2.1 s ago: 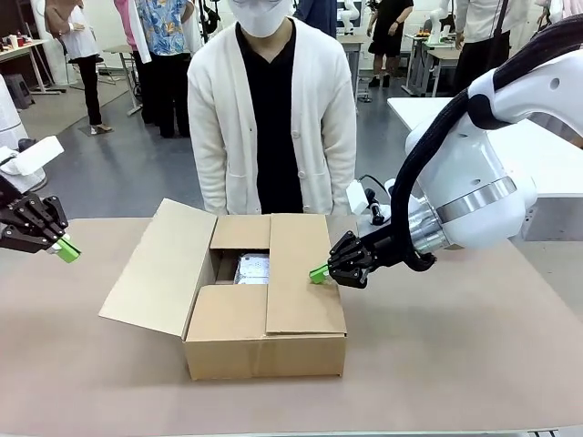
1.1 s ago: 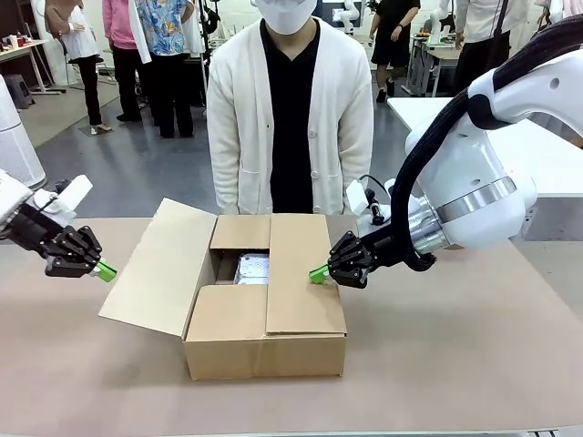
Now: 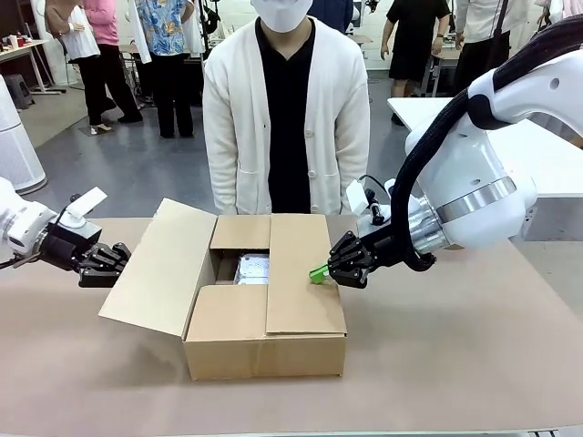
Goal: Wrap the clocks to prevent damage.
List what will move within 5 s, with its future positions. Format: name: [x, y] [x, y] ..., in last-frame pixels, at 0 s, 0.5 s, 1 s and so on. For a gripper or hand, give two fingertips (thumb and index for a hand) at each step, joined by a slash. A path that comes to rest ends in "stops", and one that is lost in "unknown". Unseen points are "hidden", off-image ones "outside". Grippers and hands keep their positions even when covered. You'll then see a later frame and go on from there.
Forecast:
roll of brown packing tape: [458, 231] [458, 231] [458, 231] [458, 231] [458, 231] [458, 231] [458, 231] hidden [322, 170] [297, 165] [280, 178]
hand on the left: outside outside outside outside outside outside outside [271, 198]/[267, 208] [310, 151]/[310, 158] [285, 144]/[286, 149] [269, 156]/[271, 164]
hand on the right: outside outside outside outside outside outside outside outside [316, 147]/[322, 157] [290, 140]/[299, 151] [271, 147]/[283, 162]
robot's left gripper: [148, 286]/[148, 286] [162, 273]/[162, 272] [183, 262]/[184, 262] [206, 262]/[206, 261] [216, 271]/[217, 271] stops

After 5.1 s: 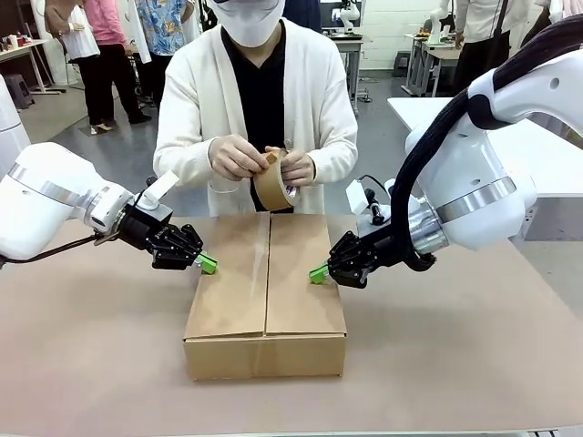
roll of brown packing tape: [276, 180] [277, 194] [278, 208] [274, 224] [268, 224] [262, 219] [267, 217] [270, 214] [269, 214] [267, 215] [264, 215]
hand on the left: [266, 158]/[268, 167] [266, 161]/[269, 168] [267, 163]/[269, 169] [260, 197]/[259, 211] [259, 253]/[256, 270] [260, 314]/[256, 330] [263, 326]/[260, 344] [264, 335]/[262, 354] [266, 341]/[264, 358] [282, 334]/[268, 354] [296, 322]/[271, 354]
hand on the right: [267, 148]/[280, 164] [271, 161]/[285, 180] [276, 174]/[290, 196] [273, 199]/[289, 215] [267, 202]/[283, 216] [261, 198]/[275, 213] [267, 206]/[280, 217] [271, 210]/[284, 220] [271, 211]/[284, 221] [268, 210]/[282, 221] [264, 195]/[277, 213]

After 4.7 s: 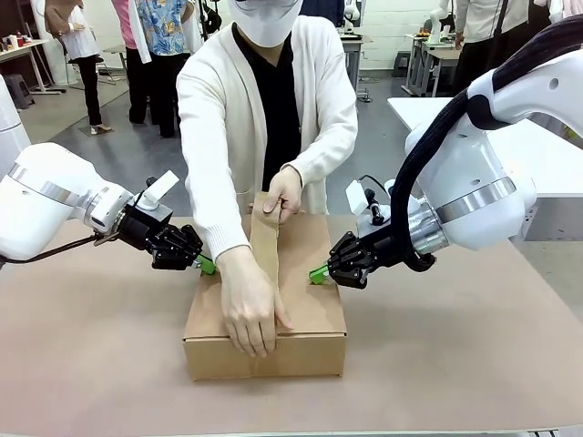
roll of brown packing tape: [266, 216] [263, 214] [270, 199] [266, 186] [268, 189] [269, 194] [268, 202] [268, 207] [268, 211] stops
hand on the left: [291, 328]/[271, 351] [300, 319]/[271, 356] [299, 318]/[271, 356] [298, 316]/[271, 356] [298, 316]/[271, 355] [298, 316]/[271, 355] [298, 316]/[271, 355] [298, 317]/[272, 356] [297, 315]/[274, 353] [294, 286]/[277, 318] [284, 216]/[283, 233]
hand on the right: [267, 210]/[281, 221] [261, 185]/[275, 208] [264, 180]/[281, 192] [262, 168]/[278, 180] [265, 174]/[280, 185] [267, 184]/[280, 193] [267, 195]/[279, 204] [268, 202]/[279, 209] [268, 206]/[280, 212] [270, 207]/[281, 214] [273, 204]/[282, 211]

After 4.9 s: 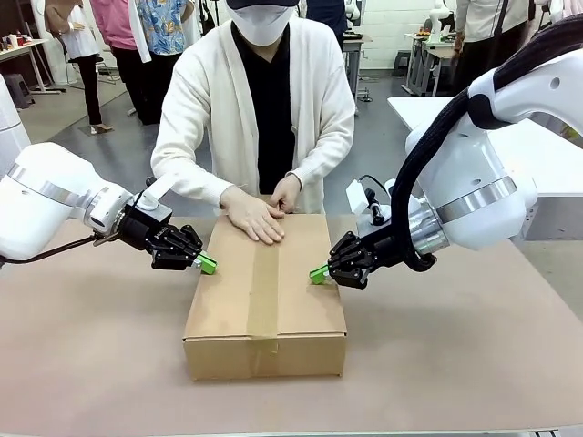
roll of brown packing tape: [269, 214] [278, 204] [299, 198] [364, 211] [430, 223] [469, 230] stops
hand on the left: [284, 215]/[283, 234] [281, 218]/[284, 229] [275, 220]/[281, 225] [259, 216]/[258, 221] [243, 211]/[236, 216] [230, 213]/[221, 220] [224, 219]/[219, 229] outside [217, 213]/[209, 223] [217, 214]/[206, 232] [217, 215]/[203, 240]
hand on the right: [271, 207]/[281, 213] [279, 196]/[289, 204] [284, 187]/[296, 198] outside outside outside outside outside [321, 210]/[330, 220] [318, 211]/[331, 232] [316, 212]/[332, 244]
robot's left gripper: [216, 270]/[216, 270] [216, 270]/[216, 270] [216, 270]/[216, 270] [216, 270]/[216, 270] [216, 270]/[216, 270] [216, 270]/[216, 270] [200, 255]/[200, 255] [119, 206]/[119, 206] [90, 200]/[90, 200] stops
robot's right gripper: [312, 279]/[312, 279] [312, 279]/[312, 279] [312, 279]/[312, 279] [312, 279]/[312, 279] [312, 279]/[312, 279] [312, 279]/[312, 279] [319, 268]/[319, 269] [399, 193]/[399, 193] [447, 212]/[447, 212] [447, 205]/[447, 205] [447, 205]/[447, 205]

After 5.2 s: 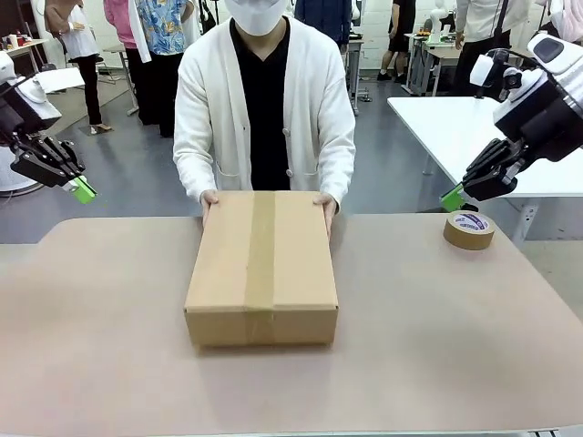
cardboard box: [262, 269] [285, 215] [334, 182] [382, 155] [430, 127] [471, 127] [509, 130] [516, 141] stops
hand on the left: [217, 201]/[204, 226] [234, 164]/[224, 187] [274, 146]/[275, 171] [330, 133]/[342, 153] [385, 120]/[409, 135] [443, 121]/[465, 134] [486, 123]/[507, 136] [497, 132]/[516, 147] [500, 143]/[517, 155] [496, 144]/[514, 154] [496, 142]/[513, 152]
hand on the right: [314, 201]/[329, 229] [318, 162]/[331, 181] [337, 139]/[348, 155] [361, 121]/[371, 132] [384, 103]/[394, 109] [417, 103]/[426, 111] [456, 104]/[463, 112] [469, 112]/[474, 121] [470, 120]/[475, 128] stops
robot's left gripper: [91, 201]/[91, 201] [44, 178]/[53, 173] outside/[8, 141] outside/[12, 128] outside/[0, 135] outside outside stops
robot's right gripper: [447, 205]/[447, 205] [505, 162]/[513, 187] outside outside outside stops

